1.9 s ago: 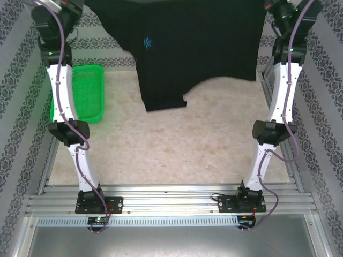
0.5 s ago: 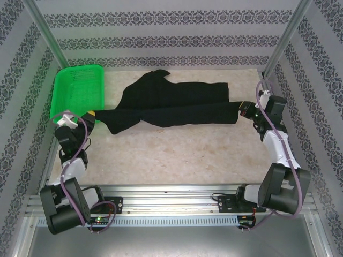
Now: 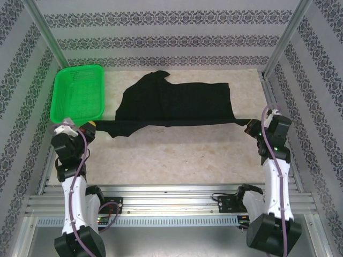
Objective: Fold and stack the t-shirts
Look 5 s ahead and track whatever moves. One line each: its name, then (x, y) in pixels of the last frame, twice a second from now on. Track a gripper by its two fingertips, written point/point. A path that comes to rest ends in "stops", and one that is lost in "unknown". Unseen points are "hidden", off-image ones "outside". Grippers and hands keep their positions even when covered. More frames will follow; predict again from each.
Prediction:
black t-shirt: (169, 105) (170, 109) (170, 110) (171, 111) stops
robot's left gripper: (92, 122)/(92, 122) (91, 121)/(91, 121) (100, 105)/(100, 105) (104, 103)/(104, 103) (97, 112)/(97, 112) (104, 122)/(104, 122) (110, 110)/(110, 110) (109, 107)/(109, 107) (108, 107)/(108, 107) (111, 104)/(111, 104) (101, 93)/(117, 85)
robot's right gripper: (252, 122)/(252, 123) (251, 127)/(251, 127) (248, 122)/(248, 122) (245, 121)/(245, 121) (247, 122)/(248, 122) (244, 131)/(244, 131) (240, 124)/(241, 124) (238, 123)/(238, 124) (236, 120)/(236, 120) (235, 120)/(235, 120) (234, 107)/(246, 113)

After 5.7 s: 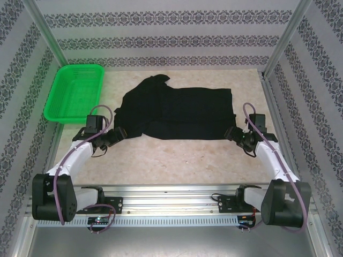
black t-shirt: (172, 112) (172, 112) (172, 112) (171, 112) (170, 113) (170, 113) (170, 114) (170, 116) (170, 118) stops
robot's left gripper: (112, 141)/(124, 135) (113, 136)/(121, 131) (118, 132)/(118, 131) (115, 126)/(116, 126) (108, 126)/(108, 126) (109, 130)/(109, 130) (109, 131)/(109, 131) (103, 132)/(103, 132) (100, 138)/(105, 135) (108, 127)/(122, 123) (125, 139)/(137, 137)
robot's right gripper: (229, 135)/(240, 142) (228, 137)/(239, 144) (228, 137)/(238, 143) (233, 134)/(236, 136) (240, 134)/(240, 134) (230, 137)/(237, 142) (233, 139)/(233, 139) (241, 133)/(241, 133) (238, 136)/(242, 139) (225, 124)/(238, 131) (209, 129)/(226, 131)

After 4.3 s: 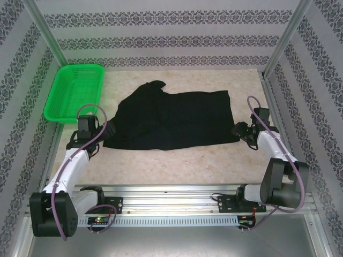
robot's left gripper: (95, 134)/(110, 127) (120, 134)/(133, 132) (125, 139)/(137, 139) (126, 135)/(136, 136) (132, 134)/(134, 134) (132, 132)/(140, 134) (125, 139)/(136, 141) (126, 138)/(135, 141) (128, 137)/(134, 139) (129, 139)/(133, 140) (132, 136)/(132, 136)
robot's right gripper: (236, 131)/(244, 137) (214, 125)/(230, 129) (203, 131)/(220, 130) (203, 131)/(220, 130) (204, 131)/(222, 131) stops

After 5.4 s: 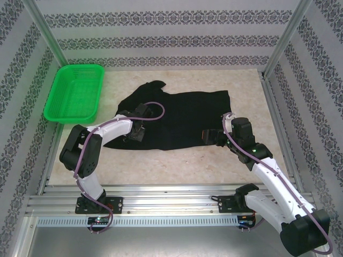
robot's left gripper: (133, 135)/(133, 135) (130, 137)/(136, 139) (132, 139)/(135, 140) (134, 138)/(134, 138) (135, 131)/(135, 131) (138, 121)/(138, 121) (140, 116)/(141, 116) (137, 114)/(144, 118) (131, 100)/(149, 102) (112, 125)/(130, 120) (115, 129)/(130, 122)
robot's right gripper: (205, 132)/(223, 132) (206, 132)/(223, 132) (206, 132)/(223, 132) (206, 132)/(223, 132) (206, 133)/(223, 132) (205, 133)/(222, 133) (204, 133)/(222, 133) (204, 134)/(221, 133) (204, 133)/(222, 134) (213, 112)/(231, 117) (220, 93)/(234, 100)

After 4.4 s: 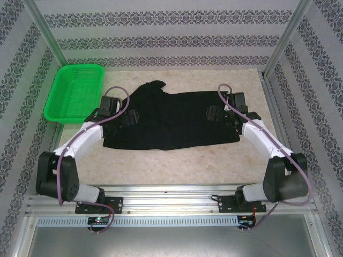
black t-shirt: (169, 119) (169, 119) (169, 119) (169, 119) (169, 119) (169, 119) (170, 119) (170, 122) (170, 132) (169, 138) (169, 142)
robot's left gripper: (117, 121)/(135, 117) (114, 130)/(129, 124) (110, 133)/(126, 123) (107, 143)/(120, 132) (104, 151)/(116, 140) (109, 145)/(118, 137) (114, 141)/(115, 140) (112, 141)/(112, 141) (108, 157)/(108, 156) (103, 170)/(108, 163) (92, 142)/(106, 127)
robot's right gripper: (211, 113)/(228, 117) (220, 98)/(234, 105) (220, 96)/(233, 104) (230, 128)/(244, 138) (229, 135)/(242, 145) (228, 135)/(238, 143) (232, 136)/(235, 138) (238, 141)/(238, 142) (240, 154)/(240, 155) (239, 162)/(243, 166) (237, 137)/(250, 148)

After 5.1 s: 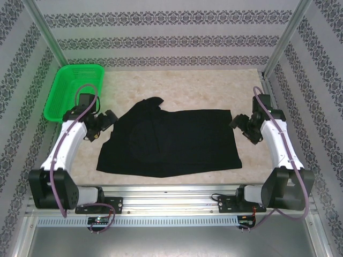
robot's left gripper: (98, 134)/(114, 121) (105, 138)/(118, 132) (108, 143)/(119, 139) (116, 141)/(116, 141) (114, 140)/(114, 140) (115, 140)/(115, 140) (111, 139)/(111, 139) (110, 138)/(110, 138) (103, 133)/(115, 125) (107, 110)/(120, 101) (119, 100)/(132, 93)
robot's right gripper: (234, 127)/(248, 138) (228, 127)/(243, 134) (228, 135)/(243, 142) (229, 138)/(243, 144) (227, 141)/(237, 146) (228, 141)/(232, 143) (233, 141)/(233, 142) (235, 140)/(235, 140) (233, 129)/(242, 135) (235, 106)/(244, 112) (229, 102)/(236, 107)

